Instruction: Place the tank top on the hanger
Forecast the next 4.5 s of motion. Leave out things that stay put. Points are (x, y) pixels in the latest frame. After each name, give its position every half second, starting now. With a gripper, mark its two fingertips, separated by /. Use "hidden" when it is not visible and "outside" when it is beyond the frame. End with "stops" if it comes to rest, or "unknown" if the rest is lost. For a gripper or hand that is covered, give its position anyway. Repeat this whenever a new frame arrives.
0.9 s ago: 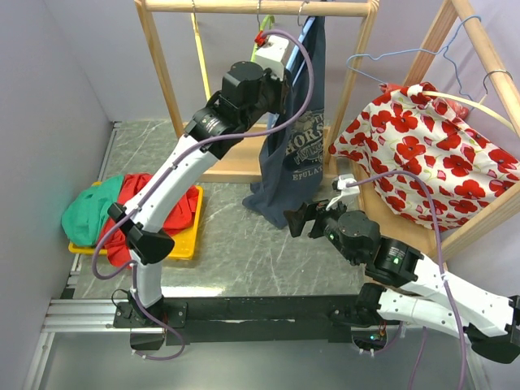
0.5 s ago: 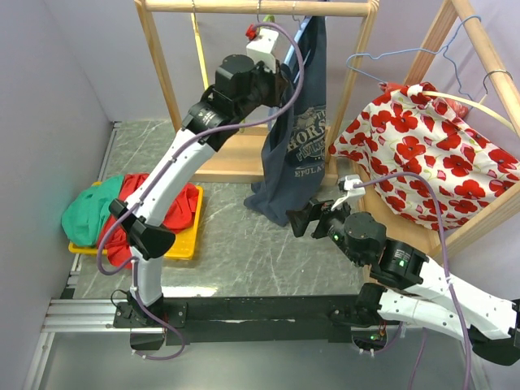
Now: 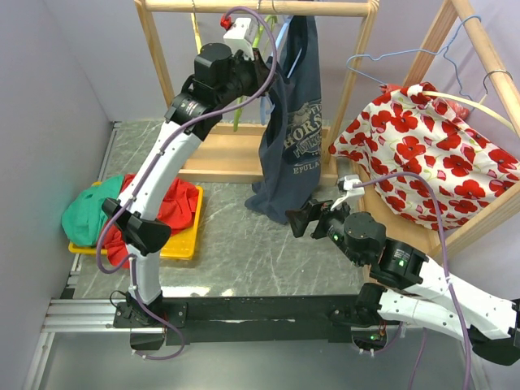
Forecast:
navy printed tank top: (291, 136) (292, 136) (292, 136) (292, 136) (289, 139) (287, 141) (285, 141) (283, 131) (281, 106) (284, 101)
robot's left gripper: (274, 75)/(277, 76) (275, 79)/(277, 79) (275, 81)/(277, 81) (277, 83)/(280, 83) (273, 83)/(288, 83) (265, 73)/(289, 79) (246, 98)/(266, 112) (213, 163)/(232, 177) (200, 187)/(221, 192) (204, 196)/(224, 198)
robot's right gripper: (287, 211)/(313, 206) (284, 212)/(310, 207) (284, 211)/(309, 206) (283, 211)/(309, 206) (282, 211)/(308, 207) (283, 215)/(309, 212) (279, 216)/(305, 218) (272, 200)/(296, 203) (284, 156)/(284, 156) (291, 127)/(298, 128)

